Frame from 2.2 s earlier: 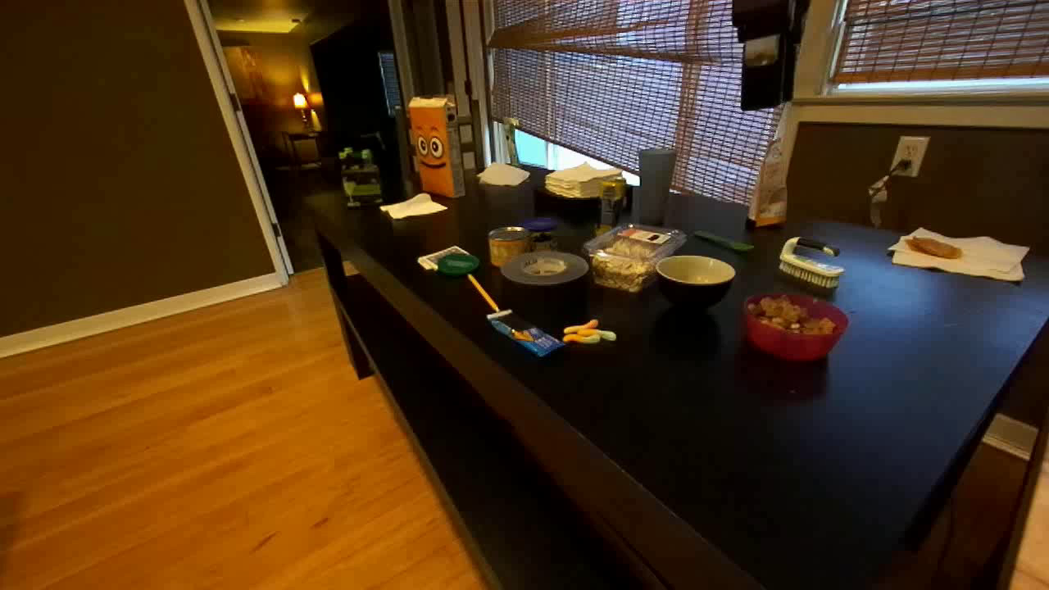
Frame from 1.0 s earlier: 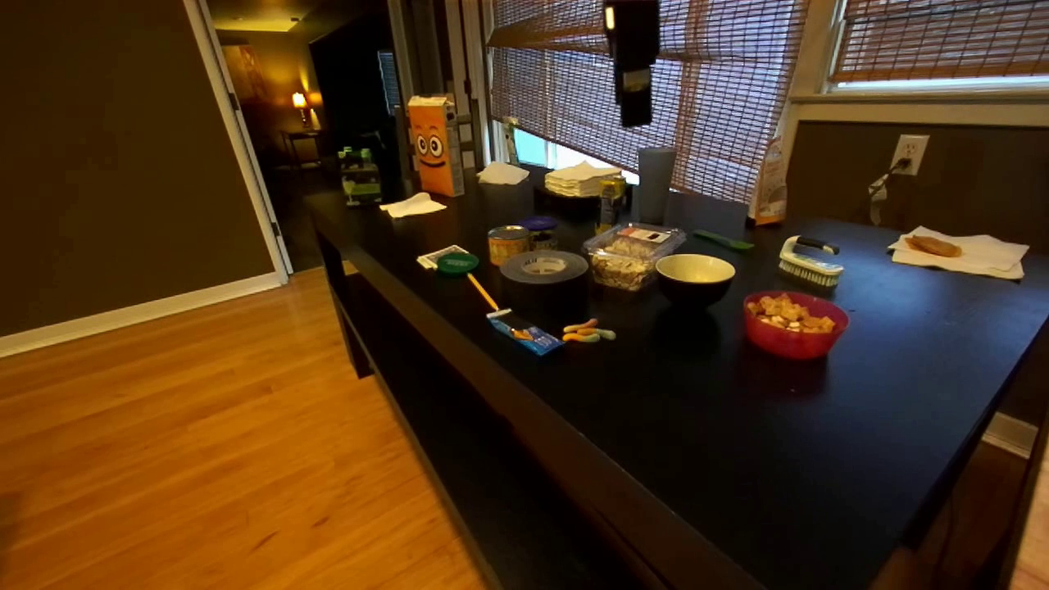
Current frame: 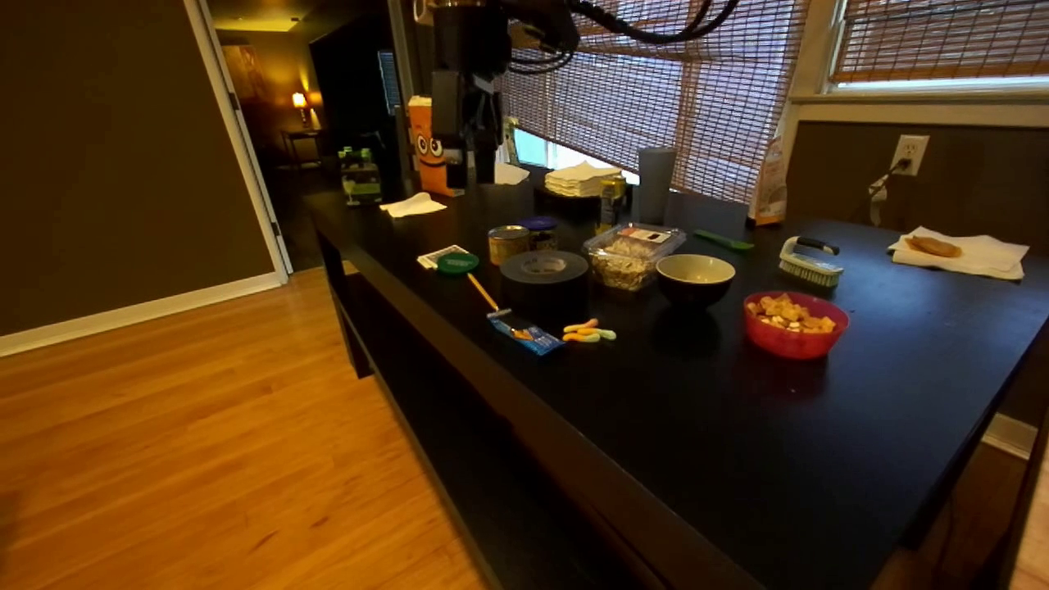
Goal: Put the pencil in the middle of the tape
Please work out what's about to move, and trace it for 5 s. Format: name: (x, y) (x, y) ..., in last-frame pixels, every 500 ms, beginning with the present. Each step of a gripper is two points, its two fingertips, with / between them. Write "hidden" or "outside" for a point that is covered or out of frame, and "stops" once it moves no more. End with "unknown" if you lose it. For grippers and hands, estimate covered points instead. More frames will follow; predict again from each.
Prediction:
gripper: (487, 184)/(461, 189) (474, 191)/(432, 195) (498, 225)/(451, 236) (494, 231)/(446, 242) (477, 256)/(426, 267) (485, 269)/(436, 280) (495, 285)/(448, 298) (491, 296)/(453, 306) (486, 297)/(453, 302) (485, 288)/(445, 294) (491, 293)/(453, 300)

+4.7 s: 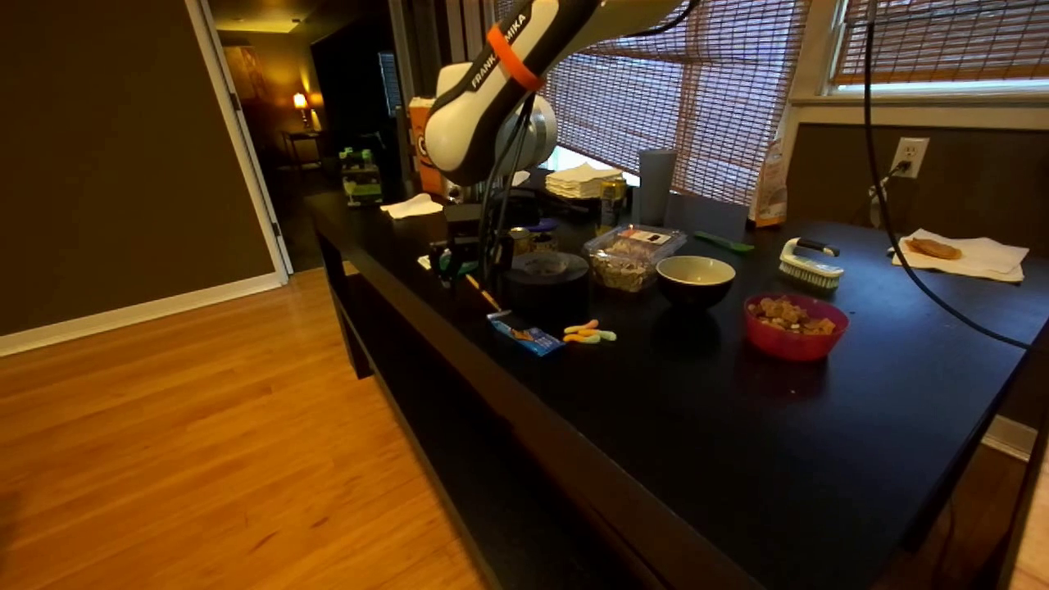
gripper: (491, 292)/(454, 298) (489, 295)/(456, 301) (479, 295)/(472, 297) (477, 298)/(464, 301) (466, 293)/(427, 306) (466, 281)/(423, 294) (486, 274)/(446, 287) (492, 281)/(459, 292) (491, 286)/(464, 296) stops

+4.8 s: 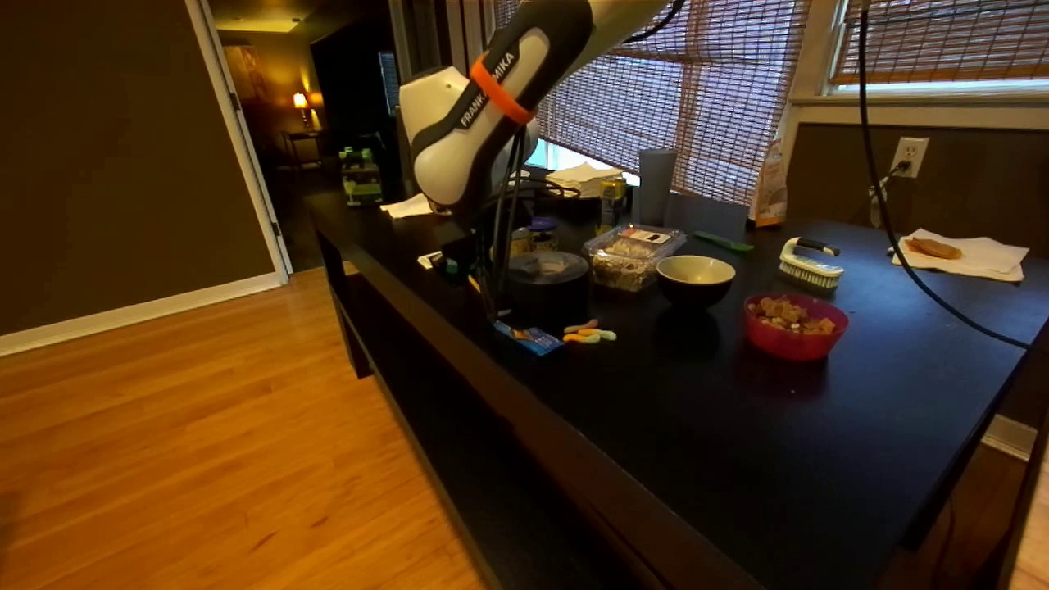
yellow pencil: (482, 295) (480, 296) (477, 297) (475, 297) (474, 297) (474, 297) (470, 299) (464, 300) (457, 289) (448, 270) (474, 248)
gripper: (493, 290)/(471, 298) (490, 293)/(471, 301) (488, 300)/(471, 307) (481, 301)/(475, 304) (482, 301)/(473, 305) (484, 301)/(469, 307) (479, 304)/(464, 308) (472, 307)/(457, 311) (466, 309)/(461, 310) (443, 284)/(438, 285) (479, 251)/(473, 252)

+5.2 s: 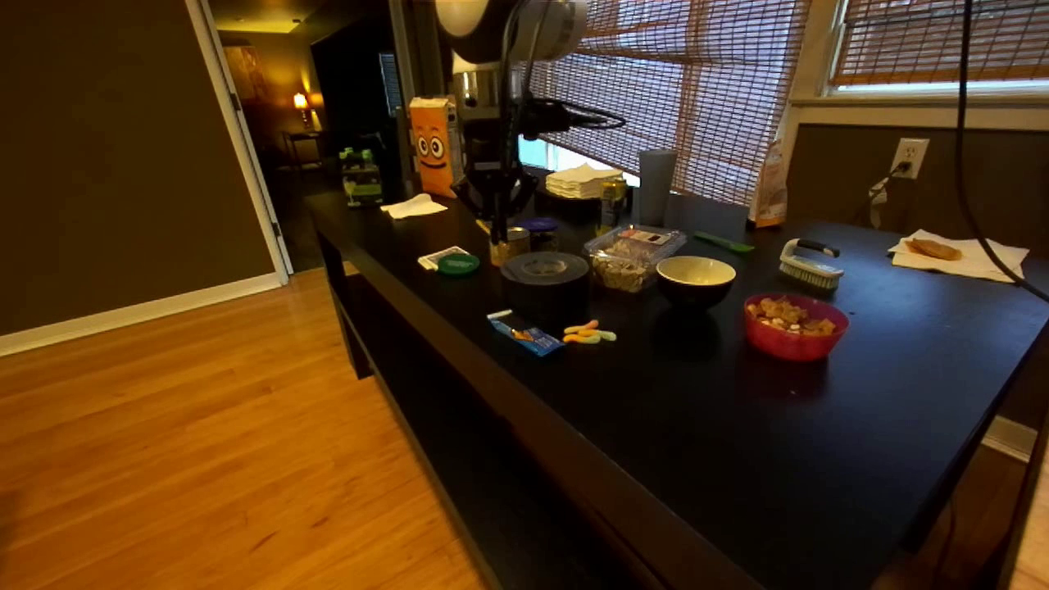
yellow pencil: (497, 238) (524, 225) (533, 237) (537, 242) (541, 257) stops
gripper: (502, 242)/(497, 242) (528, 228)/(523, 229) (535, 238)/(531, 238) (541, 246)/(537, 246) (543, 260)/(538, 260) (540, 262)/(535, 262) (541, 263)/(536, 263) (556, 265)/(526, 266) (559, 255)/(511, 255) (542, 229)/(500, 228) (545, 229)/(510, 231)

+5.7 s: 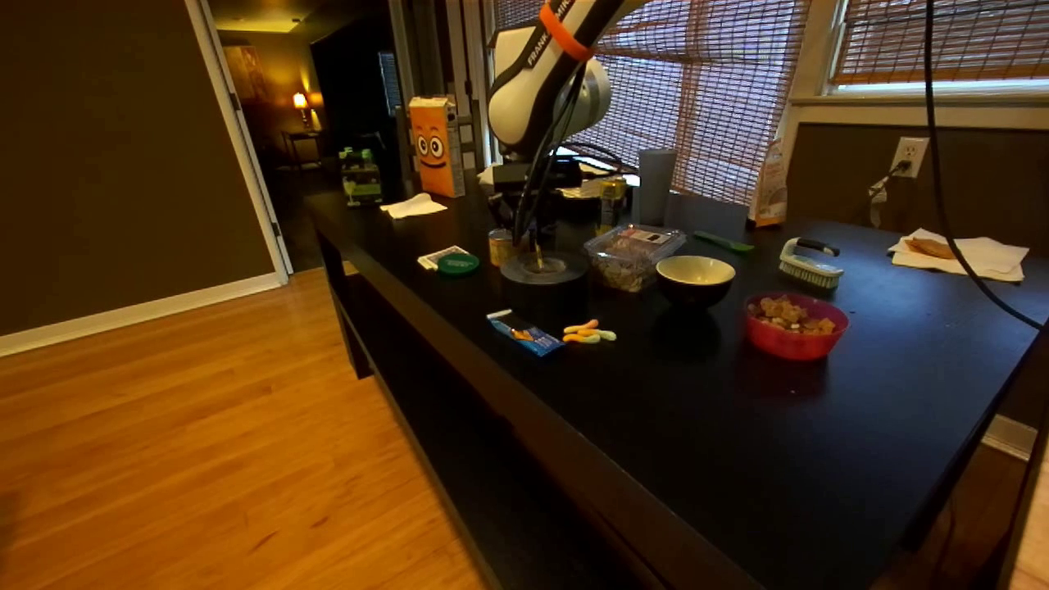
gripper: (537, 242)/(515, 244) (541, 241)/(517, 243) (545, 244)/(527, 245) (546, 248)/(531, 250) (535, 244)/(531, 244) (540, 213)/(535, 213) (553, 198)/(549, 198) (544, 203)/(539, 203) (544, 214)/(540, 214) (541, 229)/(537, 229) (548, 238)/(544, 238)

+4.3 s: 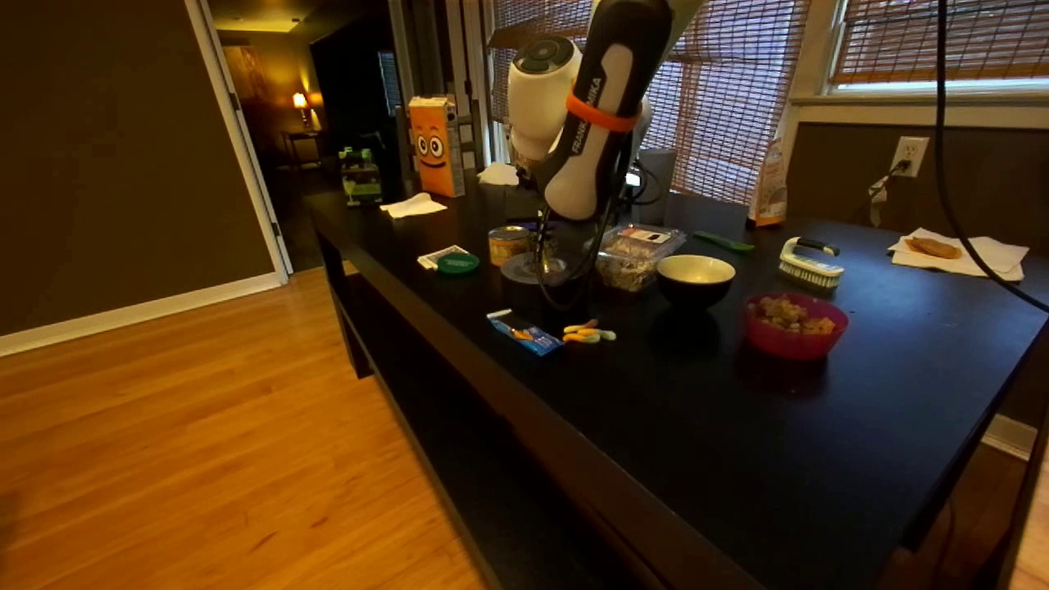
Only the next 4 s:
gripper: (541, 225)/(537, 226) (547, 237)/(542, 237) (547, 240)/(543, 240) (541, 242)/(537, 243) (547, 248)/(528, 250) (555, 247)/(513, 253) (566, 217)/(519, 224) (589, 222)/(539, 239) (609, 192)/(563, 210)

